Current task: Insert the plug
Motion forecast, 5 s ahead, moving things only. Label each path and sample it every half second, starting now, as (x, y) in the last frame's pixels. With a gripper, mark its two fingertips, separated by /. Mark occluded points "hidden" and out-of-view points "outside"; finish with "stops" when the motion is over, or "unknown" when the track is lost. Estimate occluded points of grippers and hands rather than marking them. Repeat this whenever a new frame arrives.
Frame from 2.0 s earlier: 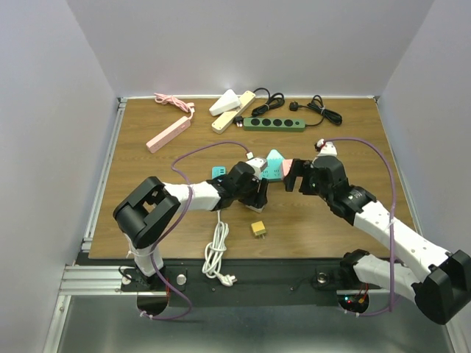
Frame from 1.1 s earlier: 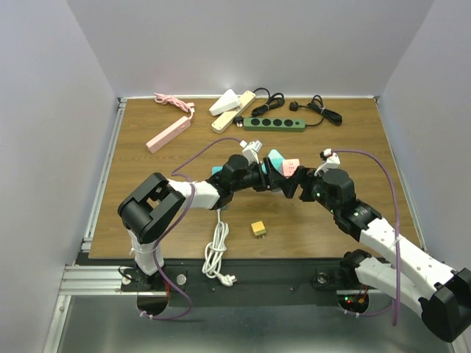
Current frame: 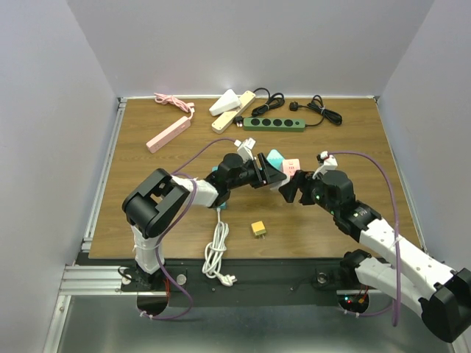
white plug adapter: (278, 183) (278, 189) (280, 190) (280, 190) (277, 172) (274, 159) (269, 161) (268, 161) (268, 160) hidden hidden
robot's left gripper: (277, 179)/(286, 176) (281, 185)/(289, 182) (282, 185)/(290, 182) (278, 184)/(287, 181) (250, 152)/(261, 149) (247, 171)/(259, 169) (251, 173)/(260, 172) (255, 175)/(260, 174) stops
robot's right gripper: (278, 188)/(297, 188) (278, 190)/(297, 189) (281, 189)/(293, 189) (282, 187)/(288, 187) (283, 171)/(290, 171) (272, 160)/(279, 160) (268, 166)/(275, 165) (267, 166)/(274, 165) (268, 163)/(275, 163) (264, 164)/(271, 164) (263, 163)/(271, 163)

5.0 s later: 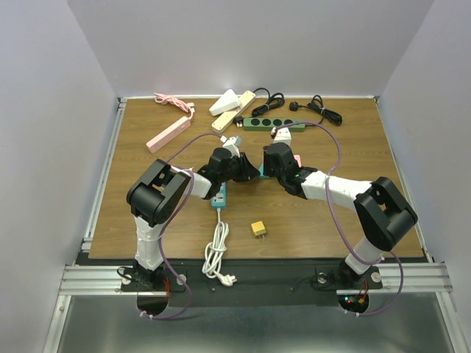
teal triangular socket: (274, 164) (274, 163) (272, 159) (269, 156) (269, 154) (269, 158) stops
pink cube adapter: (292, 163) (293, 161) (290, 155) (288, 151) (288, 149) (287, 154) hidden (287, 158) stops
robot's left gripper: (257, 173)/(260, 173) (258, 171)/(261, 171) (256, 168)/(258, 168) (255, 165)/(256, 165) (254, 163)/(256, 163) (247, 169)/(259, 169) (232, 178)/(247, 180) (245, 218)/(262, 220) (252, 229)/(273, 229) (253, 228)/(276, 228) (249, 231)/(271, 230)
robot's right gripper: (263, 163)/(271, 163) (263, 163)/(270, 162) (259, 158)/(266, 157) (257, 158)/(264, 156) (256, 156)/(263, 155) (257, 160)/(264, 158) (255, 179)/(274, 174) (264, 176)/(287, 172) (276, 171)/(299, 170) (280, 171)/(302, 169) (277, 174)/(299, 172)

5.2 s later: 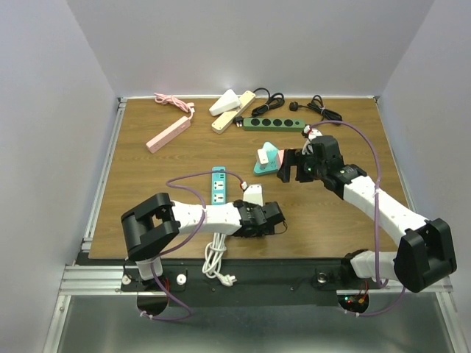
yellow plug adapter: hidden hidden hidden (260, 204) (265, 200) (268, 200) (268, 197) (264, 182) (261, 171) (261, 171) (256, 174)
blue power strip with white cord: (219, 187) (219, 187) (219, 187) (219, 187) (219, 187) (219, 187) (219, 187) (219, 187) (219, 187) (221, 187) (239, 190)
robot's left gripper: (244, 230)/(266, 229) (251, 230)/(267, 230) (256, 228)/(267, 231) (250, 199)/(261, 205) (259, 199)/(268, 206) (264, 197)/(273, 205) (259, 193)/(275, 205) (223, 189)/(246, 194) (204, 190)/(225, 189) (214, 197)/(234, 195) (237, 208)/(255, 206)
robot's right gripper: (277, 174)/(298, 172) (277, 174)/(298, 172) (278, 174)/(298, 172) (273, 187)/(288, 186) (267, 191)/(279, 190) (262, 197)/(272, 196) (262, 202)/(266, 201) (261, 176)/(265, 176) (255, 171)/(260, 170) (257, 169)/(262, 169) (253, 171)/(259, 170)

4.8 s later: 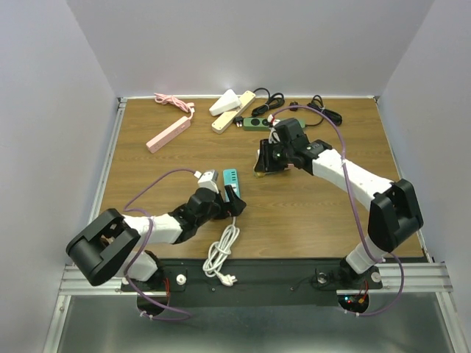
yellow plug adapter: (260, 171) (250, 179) hidden hidden hidden hidden hidden hidden hidden hidden hidden
blue power strip with white cord: (232, 189) (249, 191) (249, 191) (249, 191) (249, 191) (249, 191) (249, 191) (249, 191) (248, 192) (247, 192) (244, 190)
robot's left gripper: (226, 205)/(245, 203) (238, 203)/(256, 202) (207, 198)/(227, 195) (202, 196)/(222, 193) stops
robot's right gripper: (255, 170)/(260, 169) (248, 175)/(254, 173) (248, 176)/(254, 176) (246, 181)/(253, 181) (243, 182)/(249, 182) (243, 184)/(249, 184) (246, 183)/(252, 183) (245, 183)/(252, 183) (244, 185)/(250, 185) (240, 189)/(247, 188) (237, 188)/(243, 187)

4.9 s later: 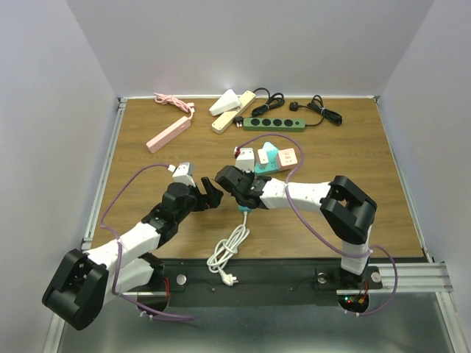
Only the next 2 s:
robot's left gripper: (201, 194)/(221, 192) (200, 195)/(220, 194) (196, 191)/(217, 189) (185, 173)/(207, 169) (176, 170)/(200, 165)
robot's right gripper: (237, 187)/(243, 187) (236, 186)/(244, 186) (236, 180)/(260, 178) (301, 160)/(326, 166) (326, 149)/(352, 159)

